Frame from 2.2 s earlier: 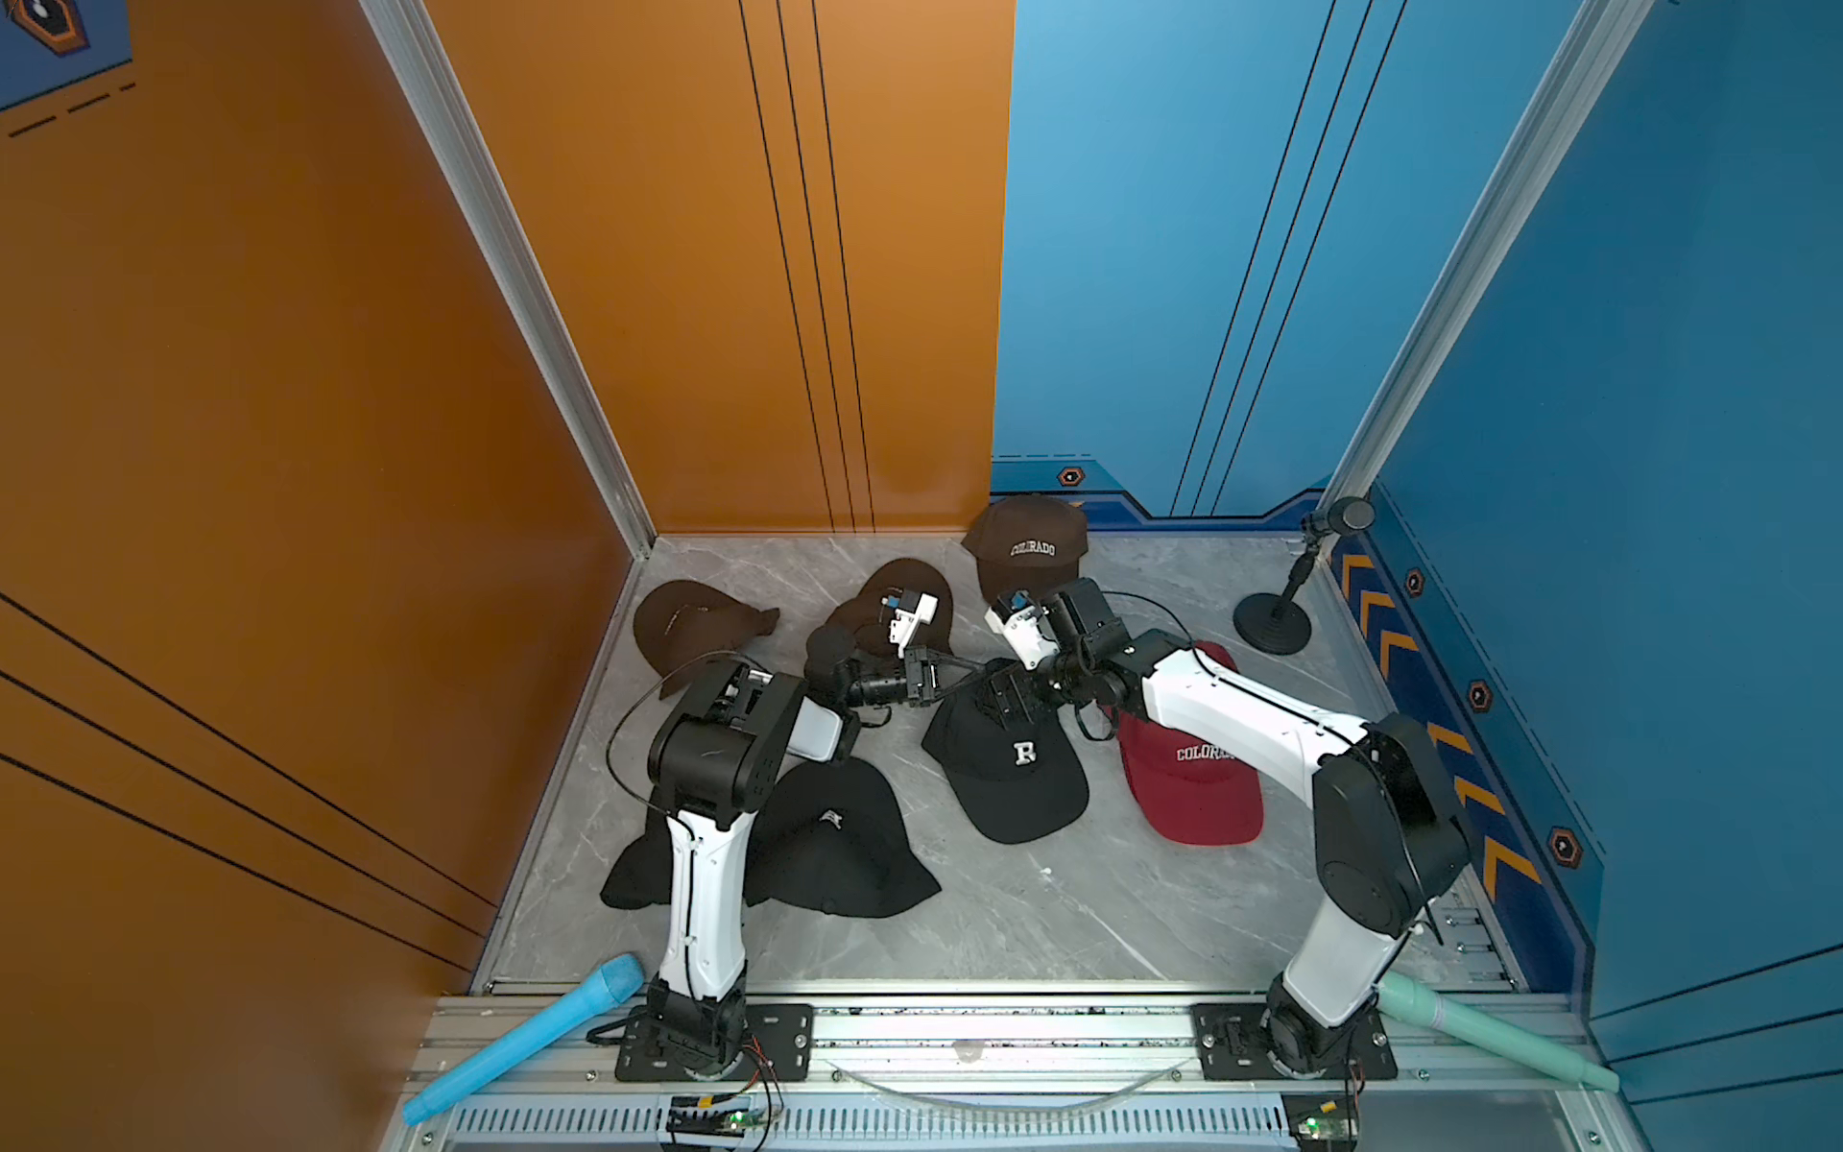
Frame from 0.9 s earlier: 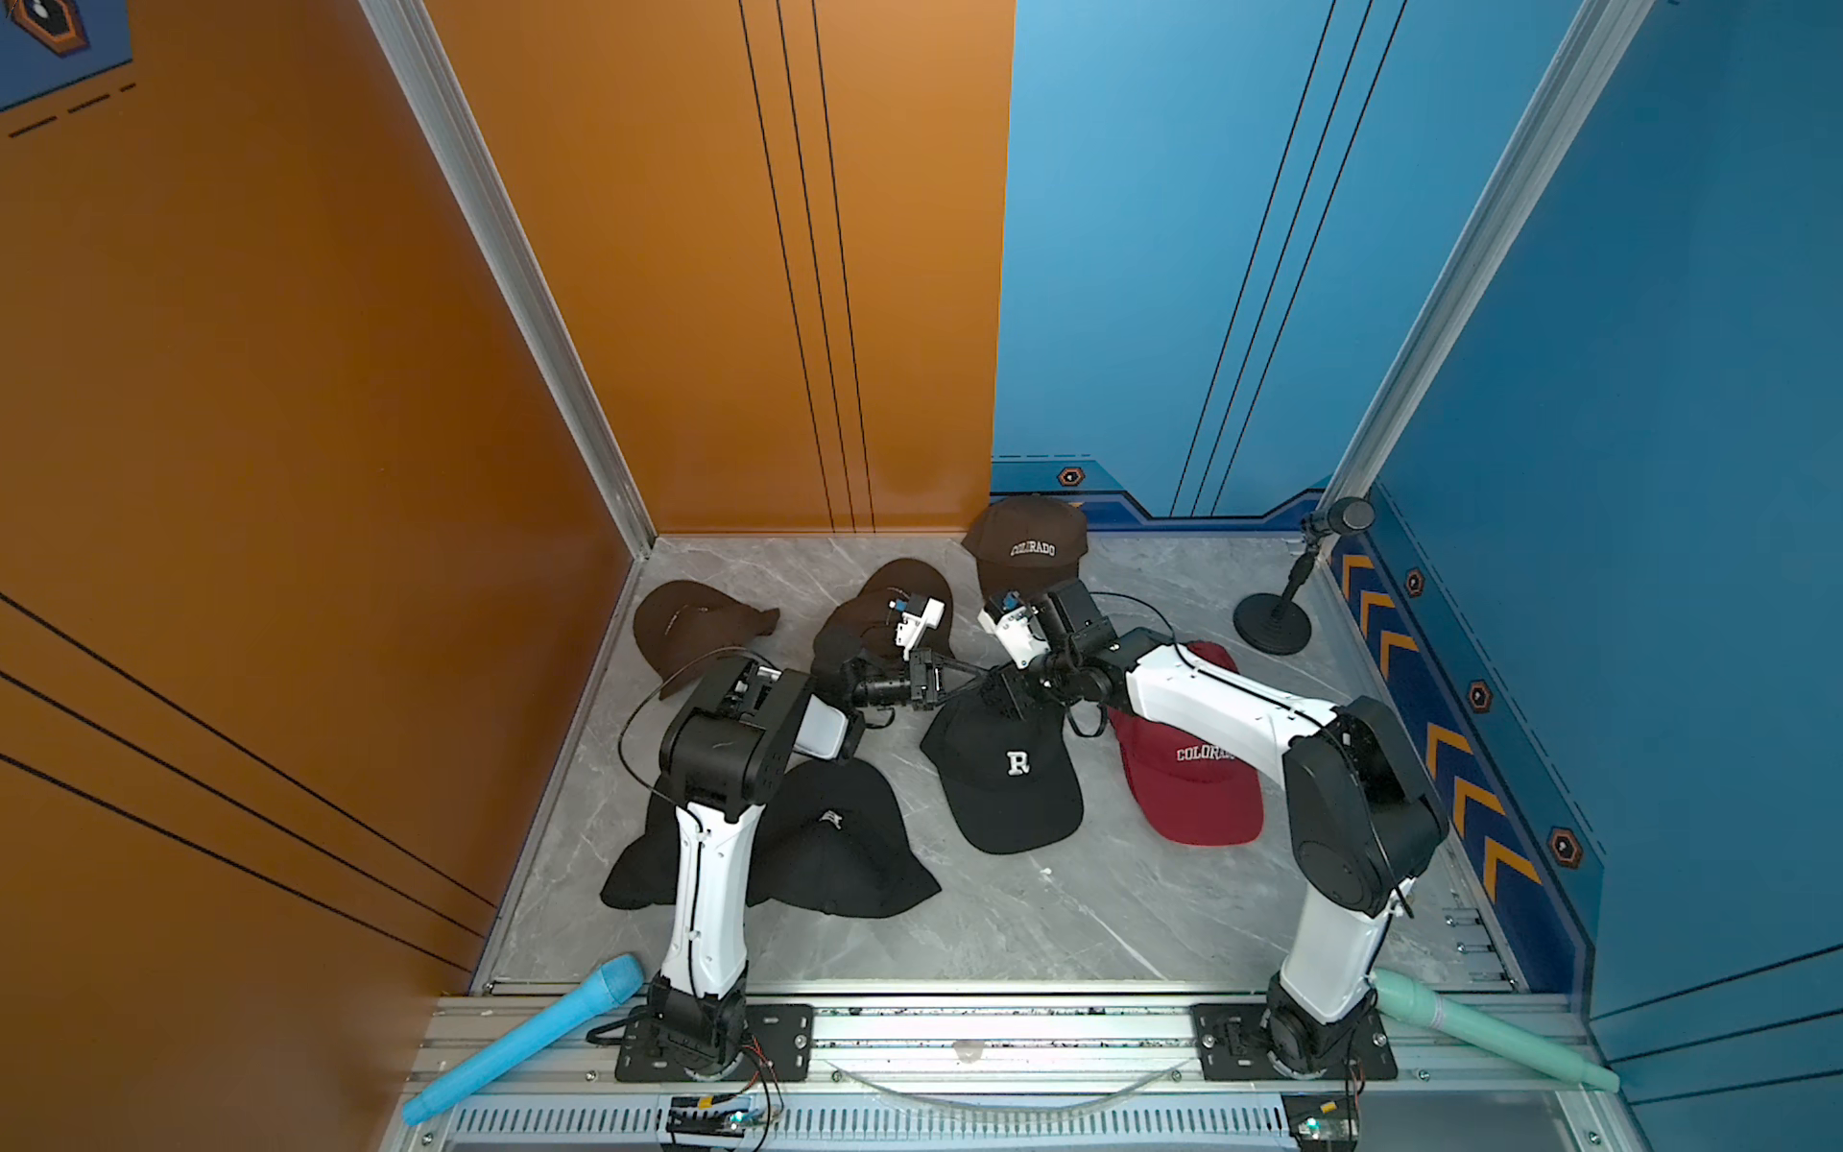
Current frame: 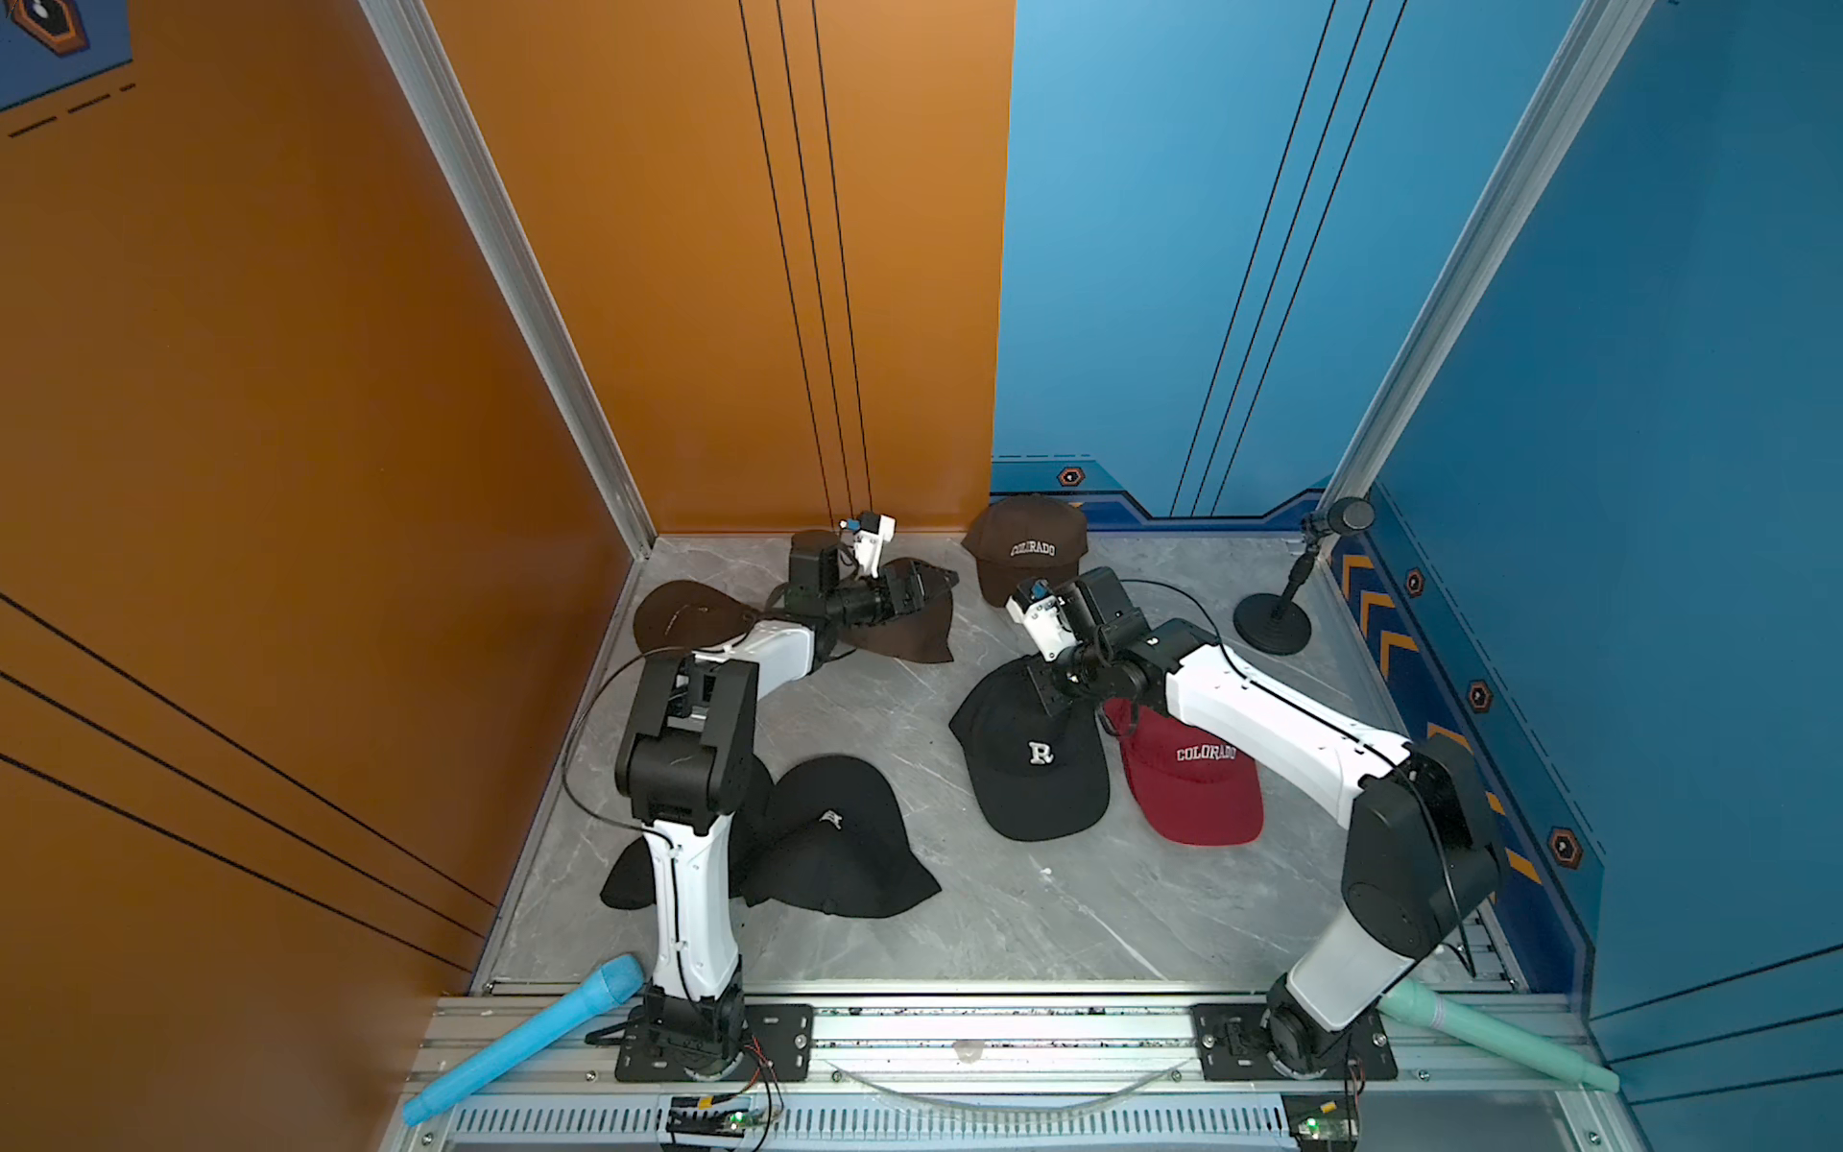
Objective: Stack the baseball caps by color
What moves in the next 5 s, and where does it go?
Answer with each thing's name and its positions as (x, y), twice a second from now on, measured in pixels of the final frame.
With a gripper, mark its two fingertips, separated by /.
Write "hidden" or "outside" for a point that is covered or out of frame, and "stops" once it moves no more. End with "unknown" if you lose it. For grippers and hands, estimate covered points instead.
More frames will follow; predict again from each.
black cap with white letter: (835, 841) (835, 841) (835, 841) (835, 841) (835, 841) (835, 841) (835, 841) (835, 841) (829, 825) (822, 805) (861, 797)
left gripper: (956, 576)/(950, 596) (907, 612)/(904, 650) (890, 663)/(887, 705) (872, 714)/(870, 760) (858, 711)/(858, 760) (852, 804)/(864, 855) (838, 840)/(859, 884) (833, 833)/(863, 874) (821, 818)/(852, 858) (806, 804)/(838, 844) (839, 777)/(860, 810)
right gripper: (1037, 683)/(1054, 717) (1049, 672)/(1066, 704) (1040, 663)/(1056, 695) (1031, 654)/(1045, 685) (1017, 660)/(1031, 691) (1022, 634)/(1042, 671) (1039, 655)/(1057, 693) stops

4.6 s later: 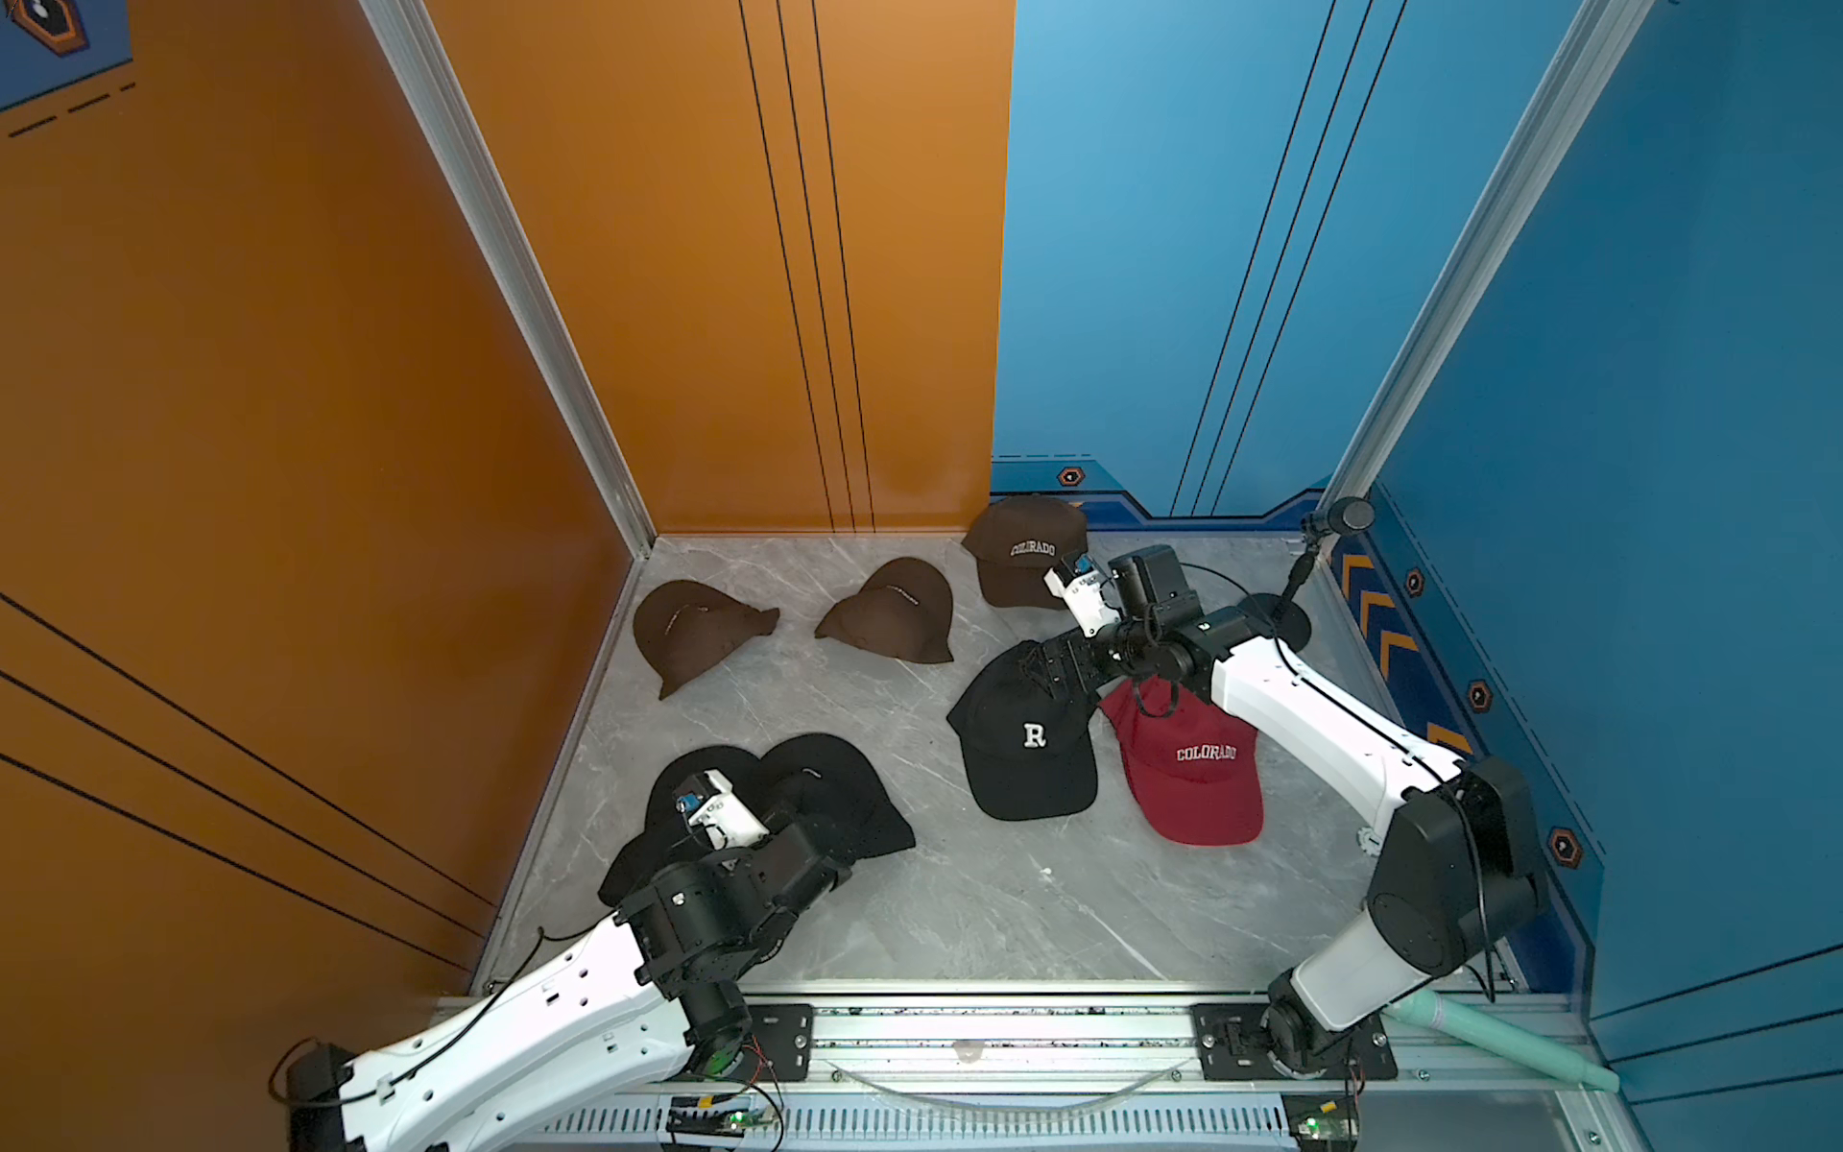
black cap with white letter: (821, 801) (871, 796) (921, 791) (949, 810) (960, 846) (968, 867) stops
left gripper: (803, 801)/(835, 841) (848, 771)/(866, 803) (892, 741)/(898, 764) (910, 739)/(908, 761) (910, 756)/(906, 782) (894, 772)/(890, 805) (870, 786)/(871, 824) (871, 796)/(874, 831) (874, 797)/(875, 831) (870, 801)/(872, 836) (858, 818)/(864, 852)
right gripper: (1034, 657)/(1051, 697) (1035, 660)/(1052, 701) (1036, 664)/(1054, 704) (1037, 668)/(1055, 708) (1037, 672)/(1056, 712) (1013, 734)/(1041, 770) (965, 835)/(1003, 861) (937, 851)/(973, 870) (918, 843)/(957, 855) (918, 831)/(960, 840) (930, 827)/(976, 844)

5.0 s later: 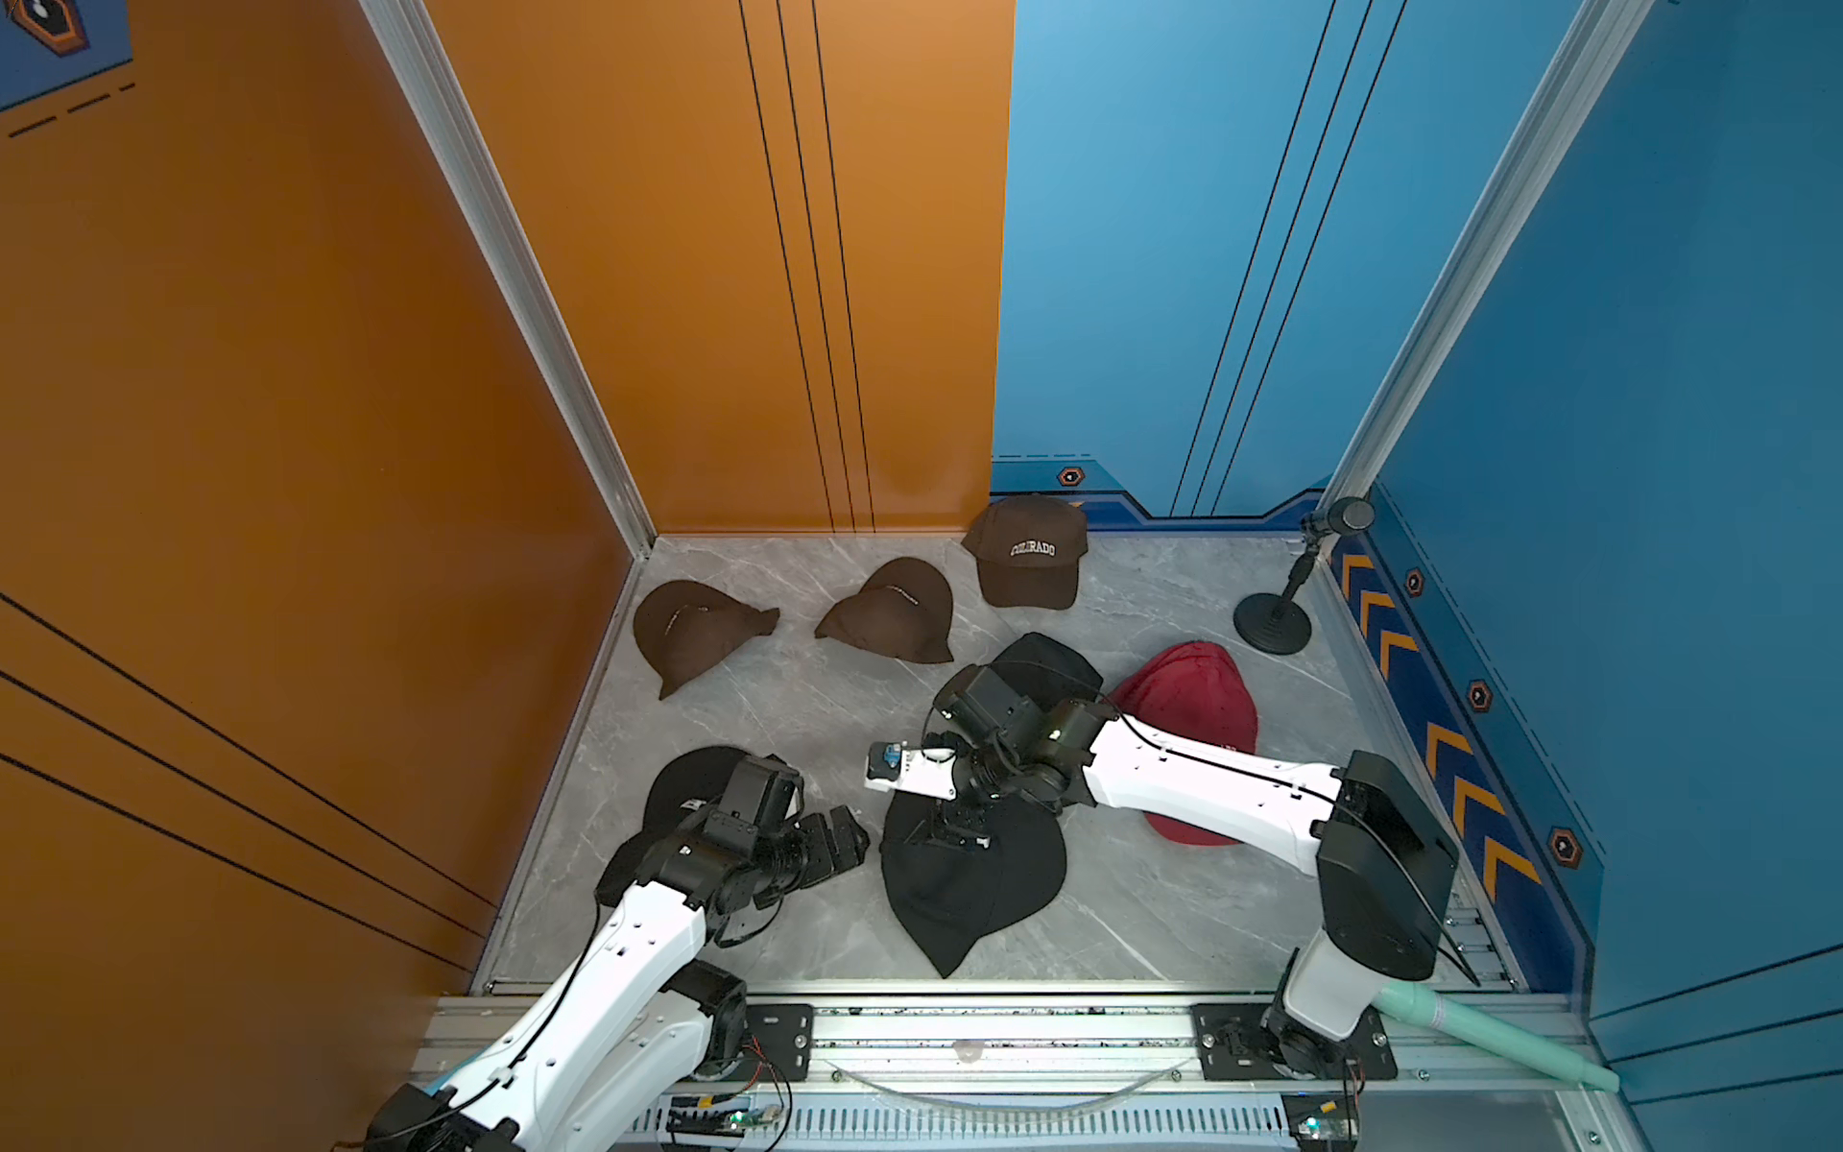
black cap with white letter: (971, 867) (973, 867) (985, 858) (999, 870) (996, 858) (1008, 818) (1047, 732) (1045, 694) (1042, 698) (1042, 704) (1040, 715)
left gripper: (858, 818)/(864, 852) (881, 824)/(884, 861) (901, 812)/(901, 835) (907, 815)/(904, 835) (898, 801)/(896, 829) (878, 740)/(870, 786) (887, 726)/(876, 772) stops
right gripper: (930, 827)/(976, 844) (933, 835)/(976, 852) (933, 847)/(979, 867) (933, 844)/(979, 855) (942, 827)/(982, 841) (979, 772)/(1005, 792) (1045, 675)/(1058, 699) (1057, 636)/(1065, 662) (1051, 640)/(1060, 666) (1053, 647)/(1062, 673) (1043, 655)/(1055, 685)

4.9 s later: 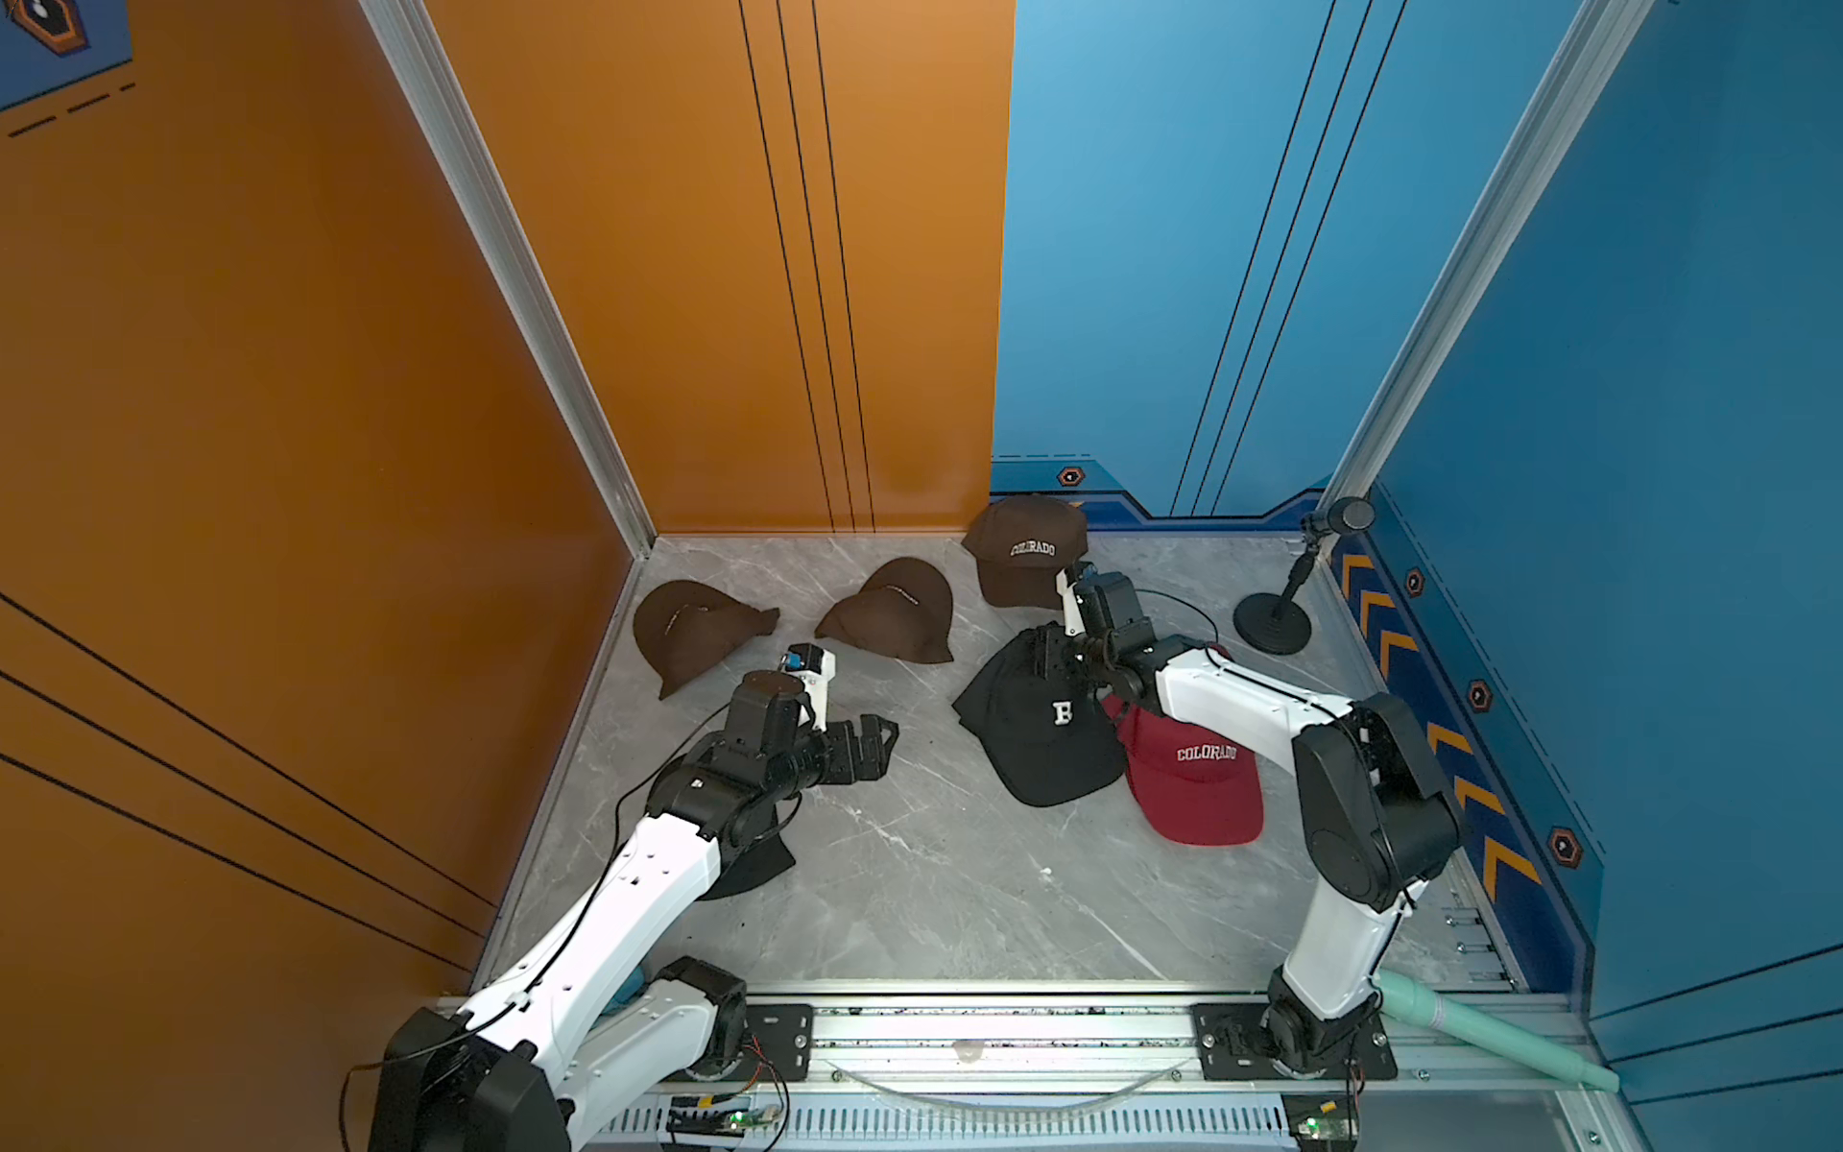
black cap with white letter: (700, 829) (700, 829) (700, 829) (700, 829) (700, 829) (701, 829) (709, 821) (722, 797) (737, 772) stops
left gripper: (898, 723)/(884, 772) (876, 723)/(868, 774) (766, 726)/(780, 775) (696, 798)/(705, 840) (697, 839)/(686, 889) (710, 820)/(703, 870) (712, 809)/(706, 853) (708, 789)/(710, 826) (716, 781)/(724, 817) (724, 781)/(728, 818) (731, 773)/(739, 808)
right gripper: (1045, 660)/(1057, 688) (1031, 625)/(1045, 662) (1025, 621)/(1045, 662) (1033, 652)/(1053, 689) (1027, 657)/(1048, 691) (1020, 657)/(1044, 691) (1013, 661)/(1039, 693) (1010, 666)/(1036, 698) stops

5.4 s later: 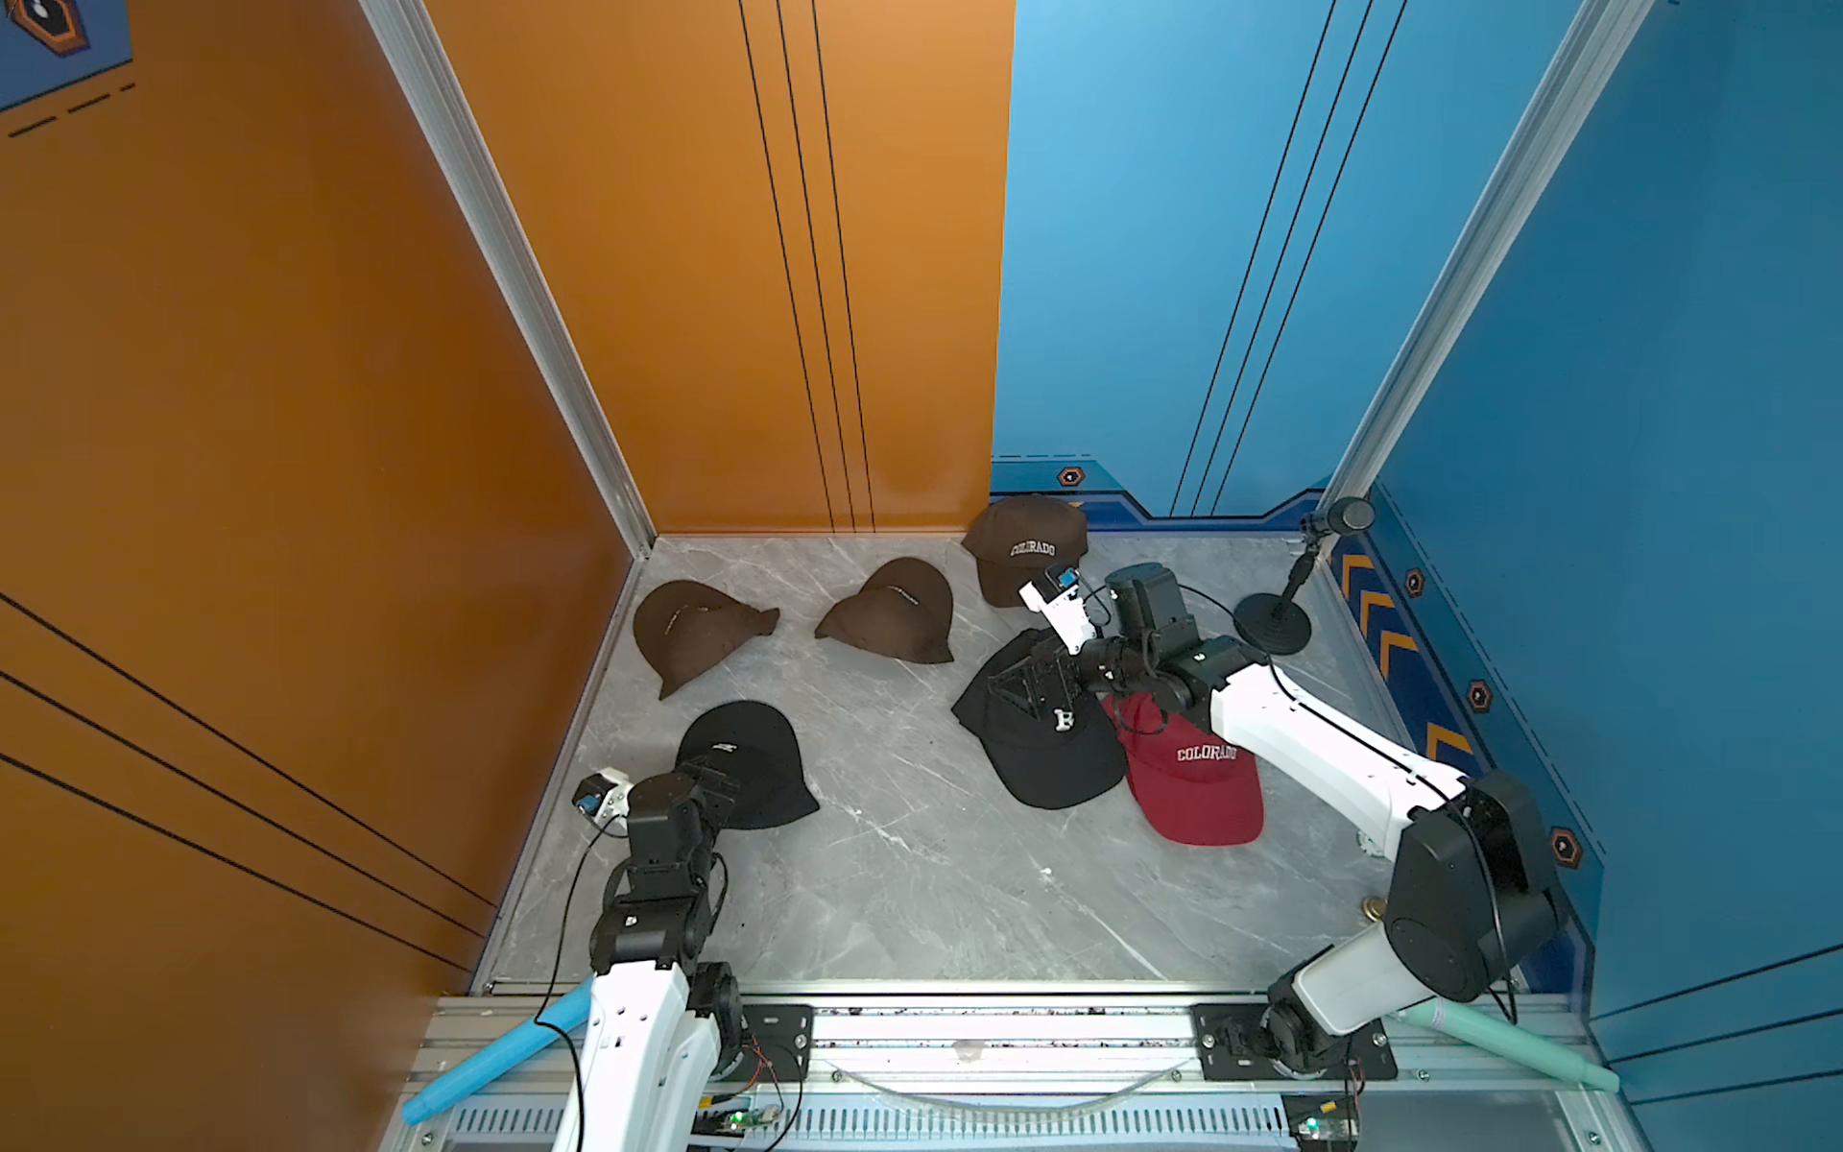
black cap with white letter: (737, 769) (764, 755) (803, 751) (890, 804) (939, 837) (932, 840) (926, 843) (926, 844) (931, 840) (942, 835) (959, 819)
left gripper: (729, 766)/(737, 792) (735, 752)/(743, 773) (780, 717)/(789, 737) (854, 748)/(856, 770) (882, 762)/(881, 788) (840, 751)/(846, 786) (797, 739)/(810, 784) (816, 766)/(825, 812) (838, 772)/(844, 816) (847, 769)/(852, 806) (848, 755)/(852, 798)
right gripper: (994, 680)/(1025, 714) (994, 688)/(1025, 720) (995, 692)/(1030, 724) (1001, 697)/(1036, 729) (989, 720)/(1024, 750) (949, 770)/(985, 795) (909, 819)/(947, 841) (892, 833)/(933, 852) (887, 837)/(927, 854) (898, 824)/(933, 838) (929, 790)/(957, 806)

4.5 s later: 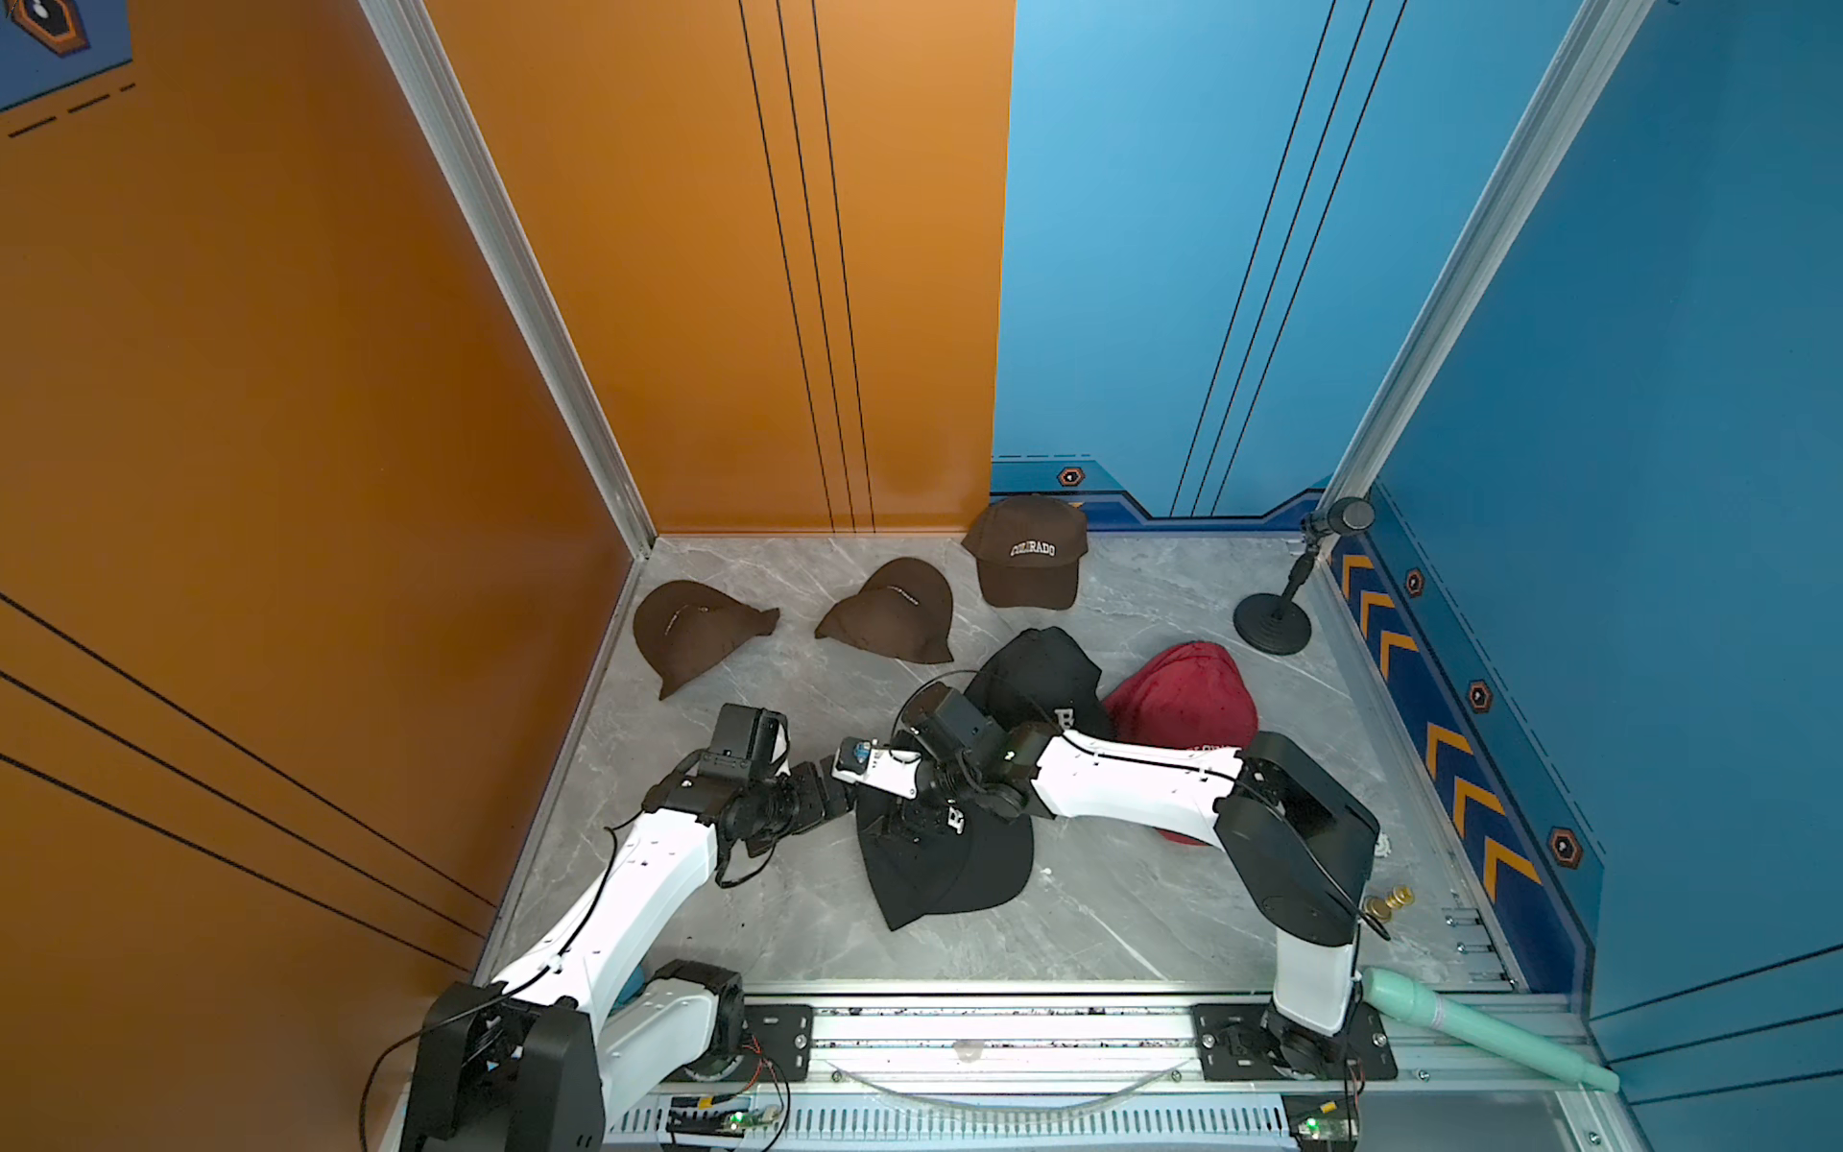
black cap with white letter: (942, 835) (959, 819) (984, 796) (1035, 741) (1051, 706) (1031, 700) stops
left gripper: (847, 769)/(852, 806) (848, 755)/(852, 798) (853, 742)/(855, 792) (871, 735)/(868, 790) (887, 732)/(881, 789) (901, 740)/(890, 795) (913, 740)/(898, 798) (924, 744)/(908, 800) (941, 745)/(925, 799) (970, 730)/(959, 782) (965, 711)/(956, 763)
right gripper: (898, 824)/(933, 838) (929, 790)/(957, 806) (964, 753)/(987, 771) (1020, 702)/(1040, 723) (1045, 662)/(1063, 685) (1034, 662)/(1048, 685) (1025, 657)/(1040, 683) (1012, 649)/(1028, 679) (1013, 626)/(1030, 662) (1030, 604)/(1047, 645) (1057, 599)/(1077, 645)

